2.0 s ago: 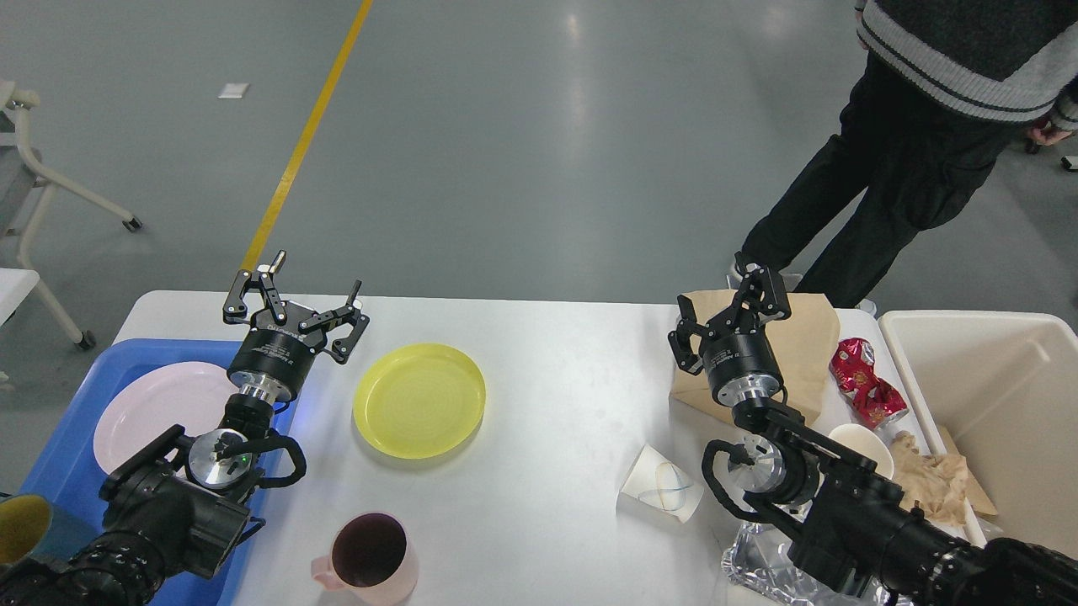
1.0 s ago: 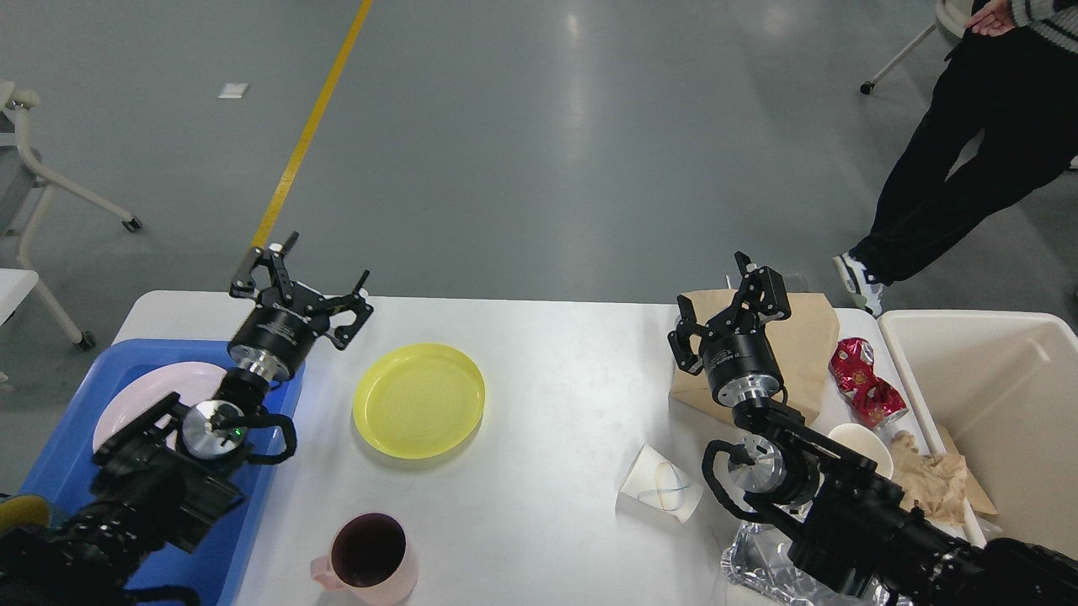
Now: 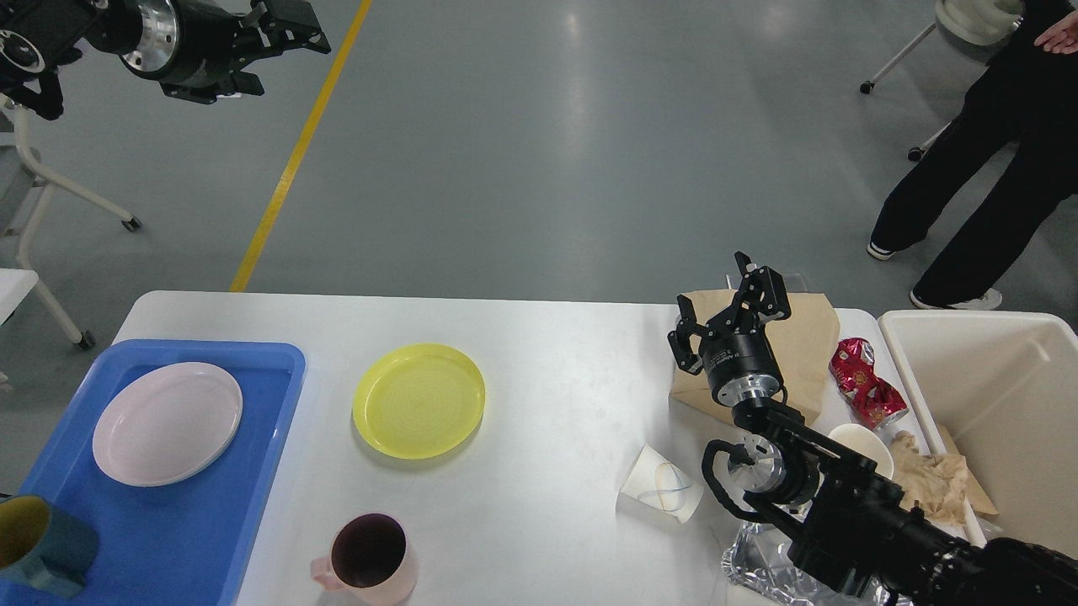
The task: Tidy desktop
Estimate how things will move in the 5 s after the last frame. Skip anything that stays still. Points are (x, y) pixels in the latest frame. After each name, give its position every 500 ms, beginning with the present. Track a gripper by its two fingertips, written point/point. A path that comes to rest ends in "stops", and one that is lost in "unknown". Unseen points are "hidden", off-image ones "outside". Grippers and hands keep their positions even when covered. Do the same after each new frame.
robot's left gripper: (320, 41)/(259, 80) (364, 229)/(284, 235) (277, 318)/(185, 316) (223, 391)/(123, 376) (246, 417)/(166, 403) (323, 526)/(256, 503) (329, 541)/(254, 517) (376, 457)/(299, 434) (228, 537)/(153, 488) (243, 526)/(165, 484) (291, 497)/(207, 482)

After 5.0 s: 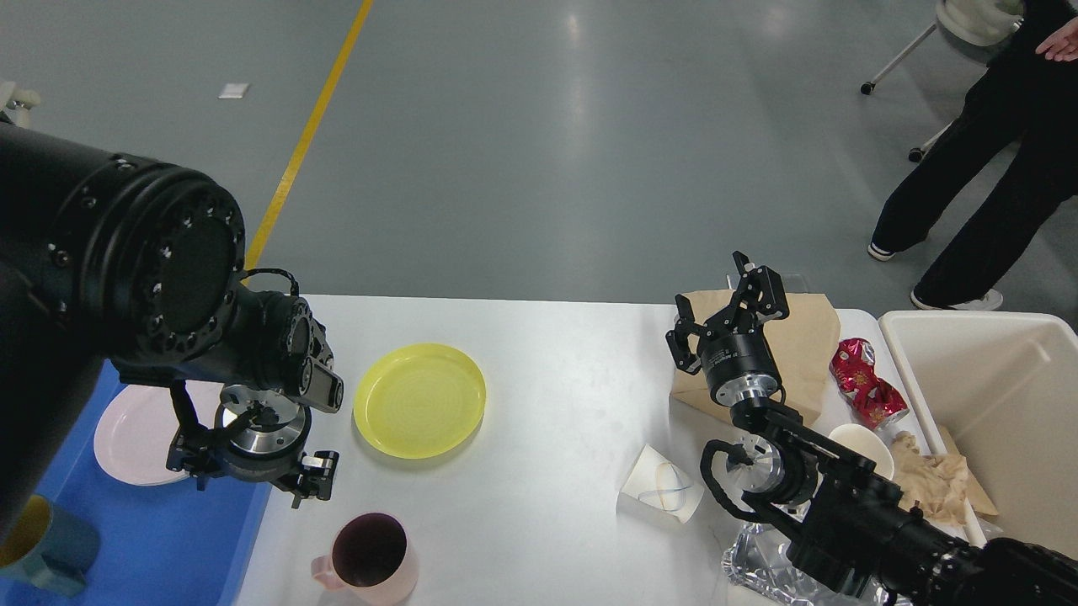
pink mug: (369, 561) (369, 561) (378, 568) (379, 570) (379, 570) (380, 569) (378, 565) (371, 552) (340, 496) (241, 449) (129, 491)
robot's left gripper: (289, 494)/(206, 477) (328, 518)/(246, 513) (349, 531)/(266, 524) (376, 531)/(296, 525) (366, 562)/(286, 553) (368, 543)/(303, 535) (355, 553)/(327, 550) (344, 551)/(344, 551) (326, 511)/(326, 511) (216, 431)/(216, 431) (82, 474)/(82, 474)

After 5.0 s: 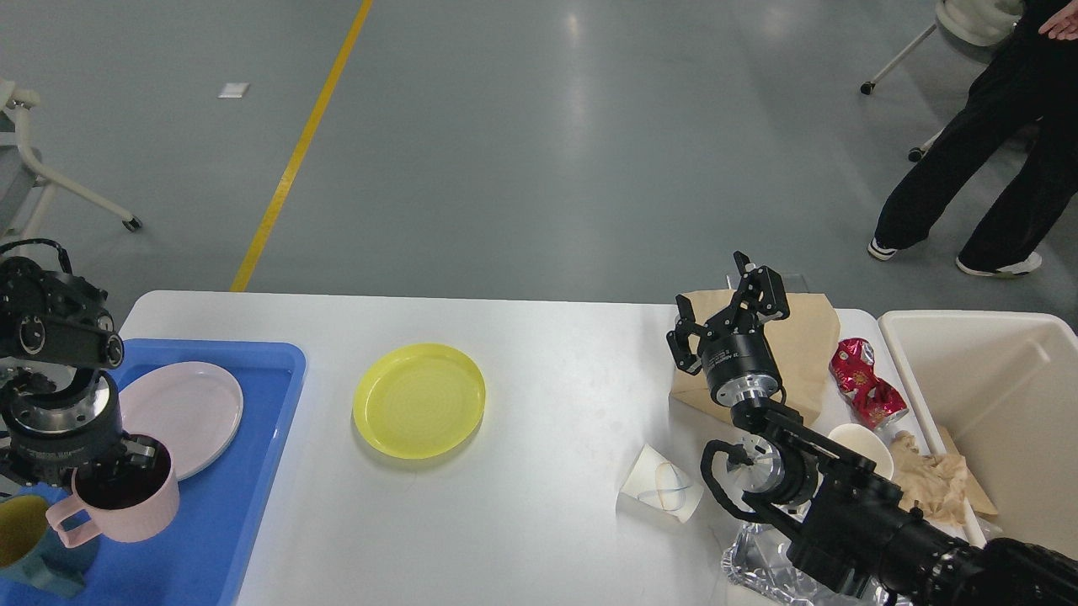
pink mug: (123, 495) (139, 547) (130, 572) stops
robot's left gripper: (82, 479)/(82, 479) (105, 549)/(103, 549) (141, 553)/(43, 555) (107, 507)/outside (197, 397)/(100, 400) (288, 451)/(215, 478) (306, 435)/(243, 483) (247, 433)/(173, 479) (248, 432)/(174, 478) (253, 441)/(178, 486) (255, 442)/(180, 487)

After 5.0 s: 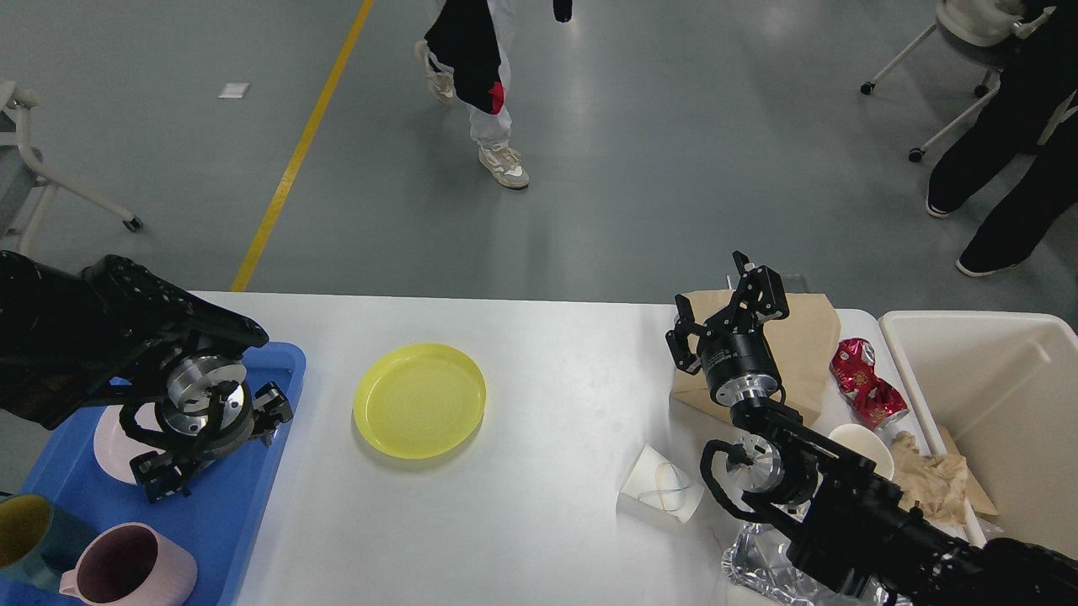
yellow plate: (419, 401) (419, 401) (419, 401) (419, 401) (419, 401) (419, 401) (419, 401) (425, 401) (436, 401) (390, 372) (242, 360)
robot's left gripper: (255, 442)/(180, 487) (268, 469)/(192, 512) (313, 442)/(251, 488) (343, 434)/(299, 489) (360, 423)/(325, 478) (379, 415)/(351, 448) (375, 433)/(360, 450) (371, 437)/(371, 437) (378, 440)/(378, 440) (320, 398)/(320, 398) (133, 347)/(133, 347)

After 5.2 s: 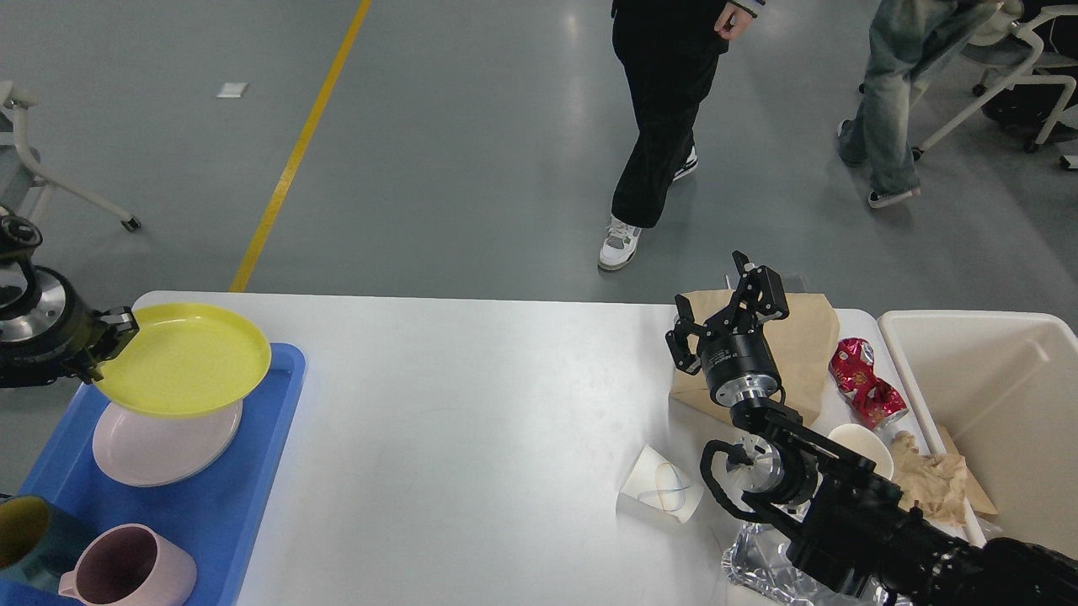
yellow plate: (182, 359) (152, 384) (161, 405) (168, 421) stops
robot's left gripper: (78, 374)/(78, 374) (59, 408)/(59, 408) (88, 419)/(27, 453) (92, 387)/(14, 431) (120, 321)/(58, 373) (163, 247)/(133, 312) (172, 197)/(185, 268) (208, 172)/(255, 230) (300, 216)/(357, 258) (285, 224)/(349, 259) (284, 226)/(348, 259)

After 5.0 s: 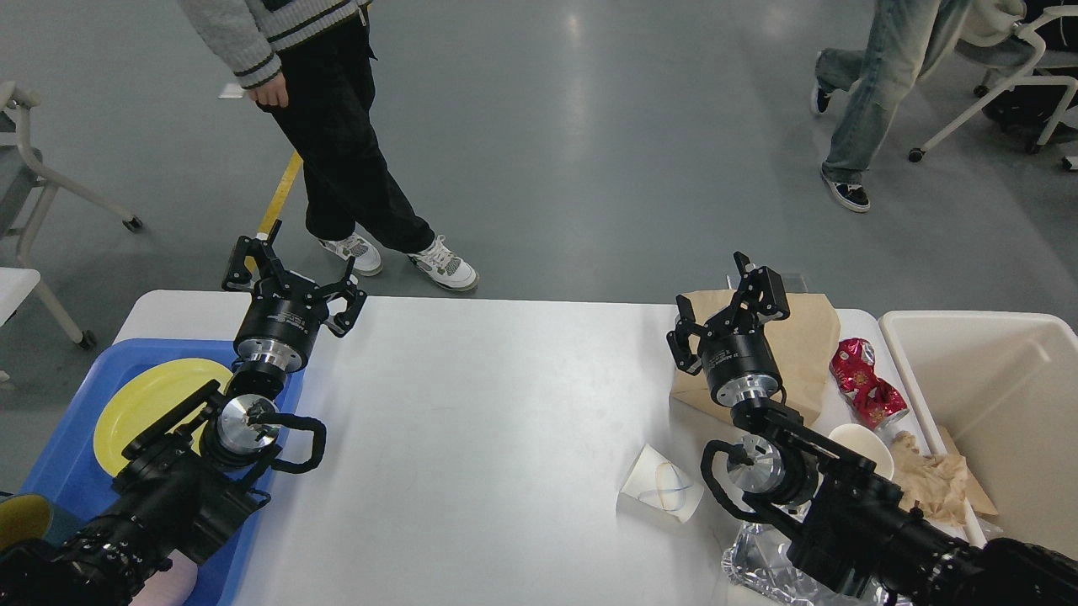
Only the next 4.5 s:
robot's right gripper: (732, 250)/(680, 290) (732, 250)/(680, 290) (706, 219)/(661, 266) (712, 32)/(719, 94) (731, 21)/(781, 58) (655, 346)/(721, 397) (706, 389)/(788, 432) (724, 381)/(803, 427) (746, 393)/(820, 434) (761, 345)/(823, 390)

